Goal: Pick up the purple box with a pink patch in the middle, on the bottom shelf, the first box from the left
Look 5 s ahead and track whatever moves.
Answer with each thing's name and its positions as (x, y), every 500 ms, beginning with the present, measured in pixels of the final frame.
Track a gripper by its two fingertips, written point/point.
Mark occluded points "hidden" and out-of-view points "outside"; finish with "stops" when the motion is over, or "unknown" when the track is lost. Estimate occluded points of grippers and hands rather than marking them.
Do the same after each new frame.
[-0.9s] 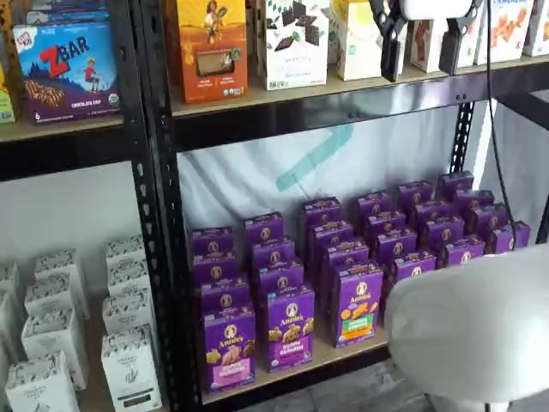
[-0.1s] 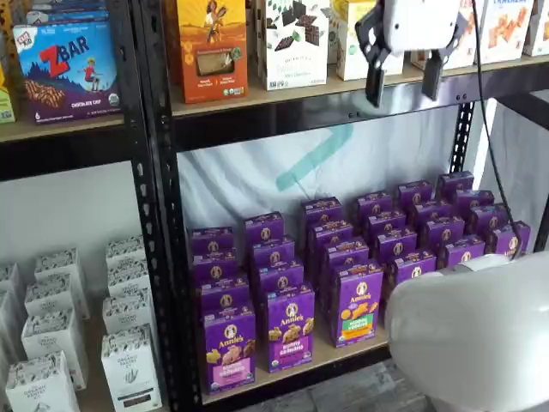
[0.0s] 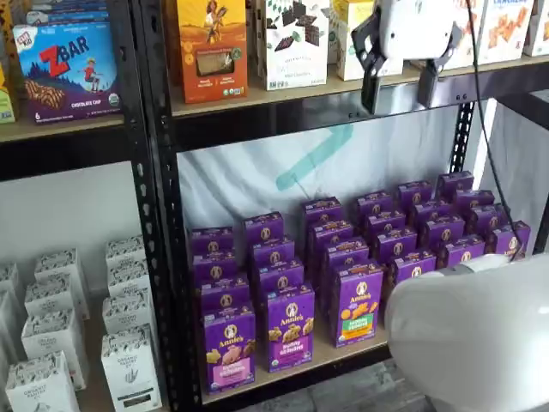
white gripper with black fingers: (368, 112)/(425, 106) (358, 154)/(411, 147) (338, 199)/(388, 192) (321, 244)/(367, 236) (306, 273)/(350, 264) (296, 293)/(340, 284) (289, 307)/(331, 299) (279, 321)/(319, 313) (265, 330)/(305, 322) (249, 329)/(289, 320) (244, 321)/(282, 312)

